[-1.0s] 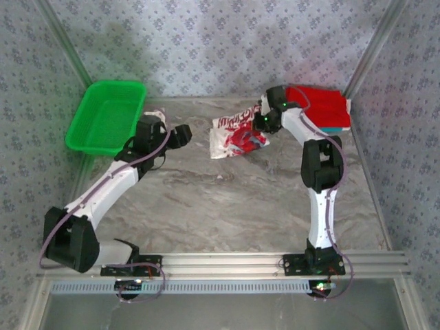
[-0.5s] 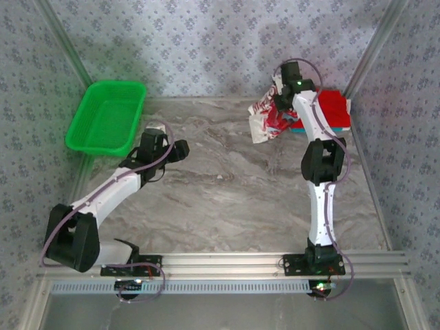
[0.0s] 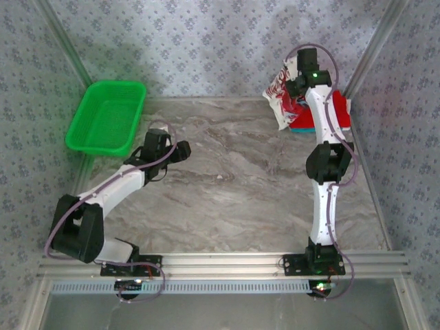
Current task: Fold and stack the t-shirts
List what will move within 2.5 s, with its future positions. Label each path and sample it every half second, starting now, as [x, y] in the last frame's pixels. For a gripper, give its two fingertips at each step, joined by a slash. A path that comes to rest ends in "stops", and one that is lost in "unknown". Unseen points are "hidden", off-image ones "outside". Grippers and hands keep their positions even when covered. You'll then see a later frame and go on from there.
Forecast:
white and red printed t-shirt: [287, 98] [297, 96] [305, 101] [309, 103] stops
robot's left gripper: [170, 151]/[186, 147] [170, 153]/[187, 148] [167, 150]/[185, 146] [140, 144]/[164, 138] [111, 173]/[135, 165] [118, 164]/[142, 159]
robot's right gripper: [296, 86]/[297, 86] [309, 84]/[310, 84] [326, 90]/[330, 89] [328, 87]/[354, 83] [303, 147]/[329, 151] [296, 160]/[320, 162]

